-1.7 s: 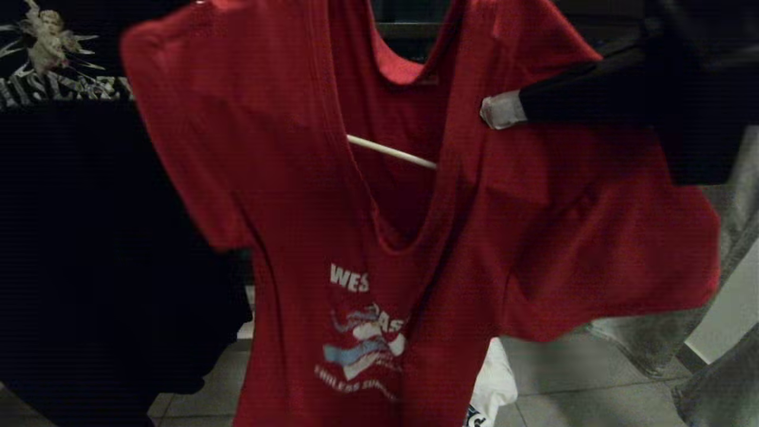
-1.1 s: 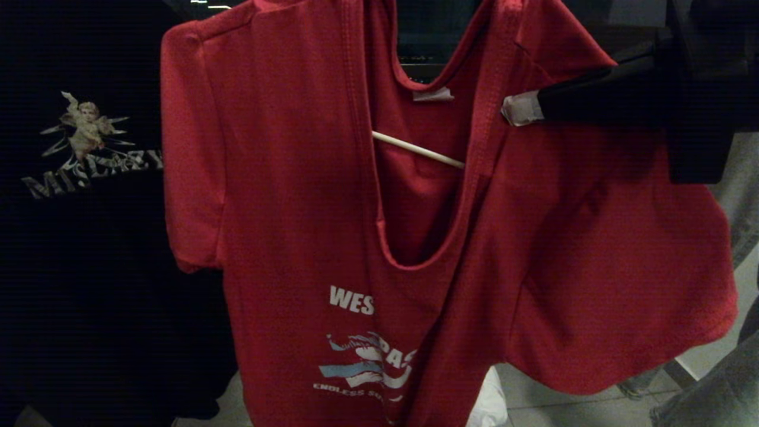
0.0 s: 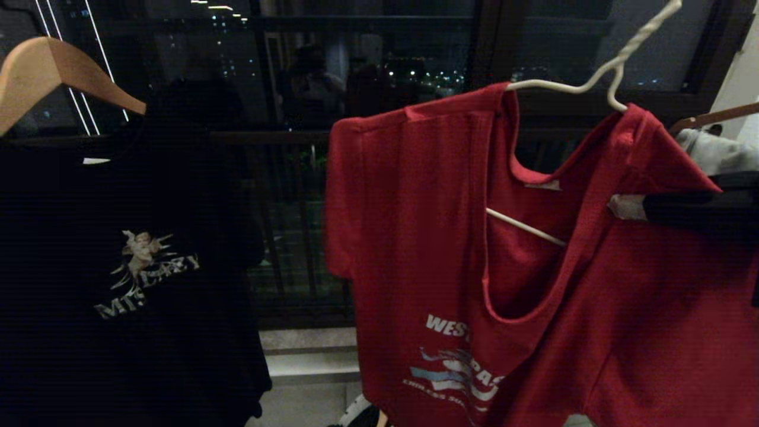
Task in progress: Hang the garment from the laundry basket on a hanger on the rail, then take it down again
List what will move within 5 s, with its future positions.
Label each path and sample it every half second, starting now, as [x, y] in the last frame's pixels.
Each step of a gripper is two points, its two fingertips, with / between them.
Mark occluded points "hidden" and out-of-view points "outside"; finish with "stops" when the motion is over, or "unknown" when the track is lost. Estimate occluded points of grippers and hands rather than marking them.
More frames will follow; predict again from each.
red printed T-shirt: [528, 291] [544, 315] [560, 336] [568, 349] [567, 346] [566, 336] [570, 319] [576, 300] [578, 288] [569, 283] [562, 281]
white wire hanger: [551, 145] [580, 172] [600, 193] [608, 207] [611, 205] [612, 194] [615, 181] [615, 167] [606, 157] [588, 158] [576, 158]
robot's left gripper: outside [26, 195]/[26, 197] [47, 206]/[48, 208] [53, 207]/[54, 209] [66, 212]/[67, 215] [58, 208]/[59, 210] [49, 192]/[50, 194] stops
robot's right gripper: [622, 204]/[624, 199] [653, 241]/[655, 237] [669, 260]/[671, 255] [677, 277]/[679, 272] [680, 289]/[682, 285] [672, 269]/[675, 265] [665, 259]/[668, 255] [654, 239]/[658, 236] [640, 223]/[644, 221] [616, 220]/[620, 219] [604, 210]/[608, 209]

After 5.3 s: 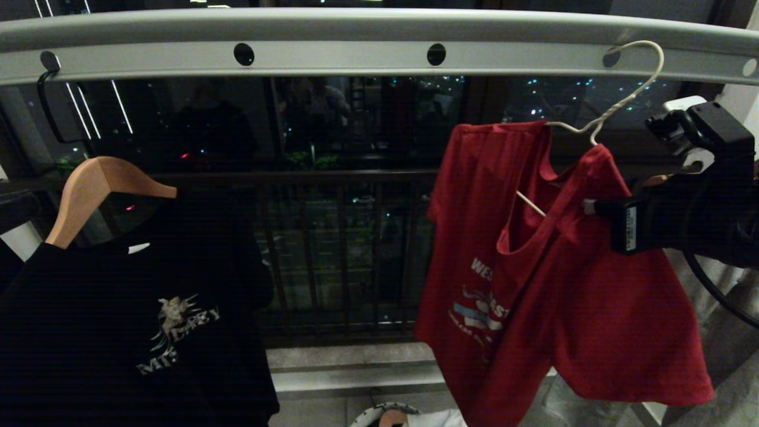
red printed T-shirt: [557, 276] [554, 284] [564, 290] [575, 294] [581, 297] [576, 296] [573, 294] [583, 299] [579, 303] [569, 296] [570, 295]
white wire hanger: [570, 154] [565, 166] [569, 173] [576, 174] [577, 174] [576, 173] [574, 171] [586, 178] [587, 182] [581, 177] [579, 174]
robot's left gripper: [54, 195]/[55, 197] [52, 194]/[53, 197] [47, 192]/[49, 194] [47, 192]/[49, 194] [49, 193]/[50, 195] [42, 191]/[43, 193] [32, 187]/[33, 189] [28, 186]/[29, 188] [34, 189]/[35, 191] [38, 190]/[39, 192] [46, 193]/[48, 196]
robot's right gripper: [596, 207]/[600, 206] [589, 217]/[593, 216] [592, 224]/[595, 223] [581, 232]/[614, 221] [588, 247]/[644, 226] [625, 256]/[698, 233] [658, 252]/[742, 232] [685, 259]/[740, 244] [644, 241]/[645, 241] [575, 220]/[576, 220] [567, 202]/[568, 202]

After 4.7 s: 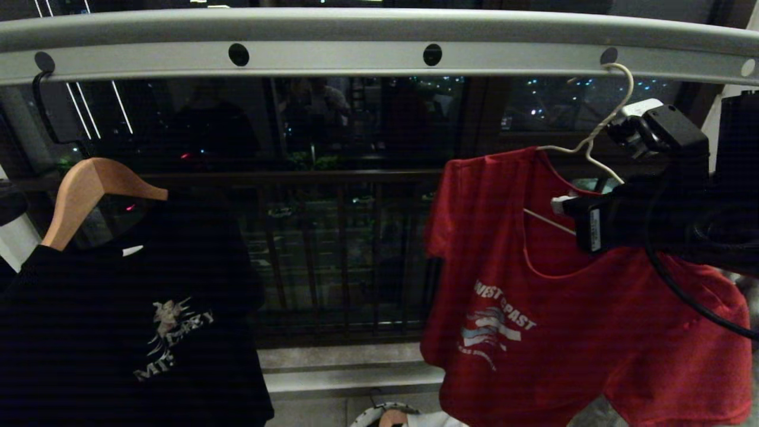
robot's left gripper: [42, 191]/[43, 193] [47, 194]/[48, 196] [44, 193]/[45, 195] [54, 210]/[55, 213] [57, 215]/[59, 217] outside outside outside outside outside outside
robot's right gripper: [566, 207]/[568, 206] [573, 197]/[575, 197] [577, 197]/[578, 197] [594, 229]/[595, 228] [709, 245]/[711, 244] outside outside outside outside outside outside

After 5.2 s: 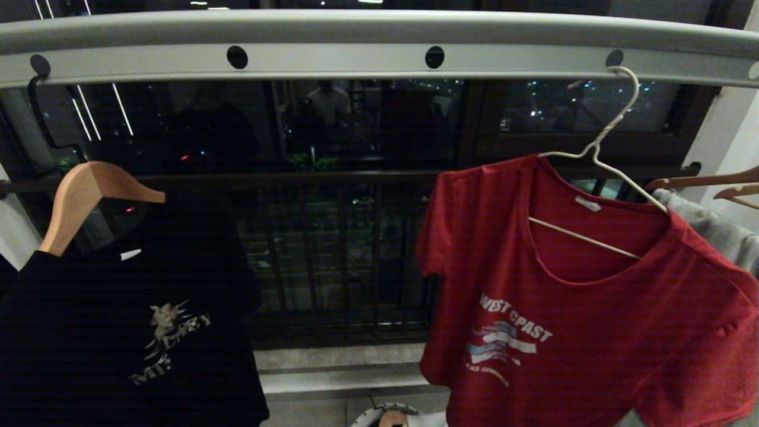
red printed T-shirt: [574, 305] [569, 300] [564, 295] [566, 295] [568, 297] [570, 302] [569, 303] [564, 298] [561, 293] [569, 296] [568, 297]
white wire hanger: [586, 184] [580, 179] [575, 175] [577, 175] [580, 177] [583, 181] [582, 181] [577, 178] [573, 174] [578, 175] [581, 177]

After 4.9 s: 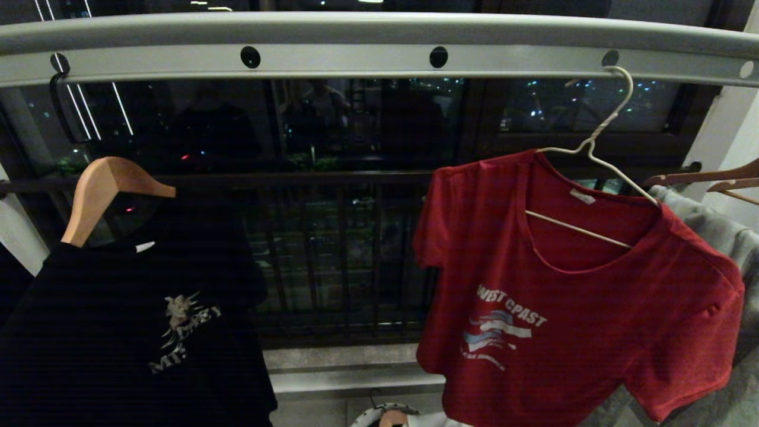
robot's right gripper: outside [714, 173]/[715, 173] [744, 187]/[745, 186] [737, 216]/[738, 216] [728, 229]/[743, 211] [701, 242]/[729, 202] [657, 211]/[683, 170] [599, 178]/[630, 143] [579, 173]/[612, 143] [569, 153]/[606, 134] [560, 148]/[598, 138]

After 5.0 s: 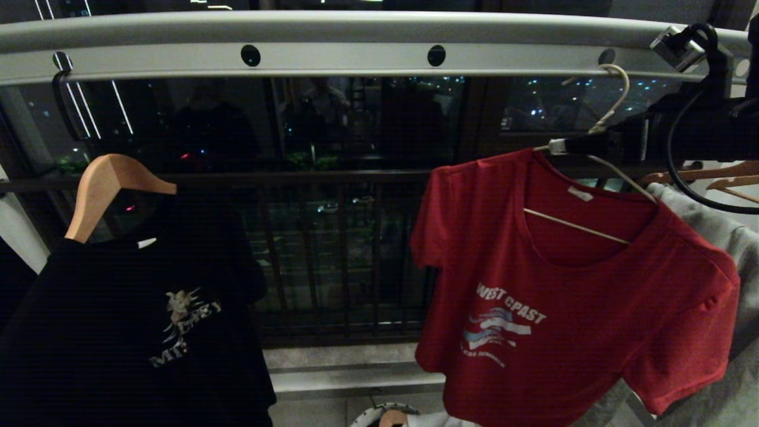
red printed T-shirt: [563, 294] [563, 295] [563, 297] [565, 297] [574, 293] [584, 289] [595, 287] [600, 290] [601, 290] [599, 315] [595, 344]
white wire hanger: [578, 173] [579, 174] [580, 176] [582, 176] [587, 173] [592, 170] [598, 168] [604, 172] [616, 168] [625, 193] [634, 223]
robot's right gripper: [560, 148]/[598, 138] [555, 159]/[592, 147] [550, 160]/[587, 148] [558, 163]/[596, 151] [567, 163]/[596, 155] [586, 157]/[588, 157] [592, 153]/[593, 152] [598, 155]/[600, 154] [610, 149]/[612, 148] [628, 146]/[630, 145] [638, 168]/[640, 167]

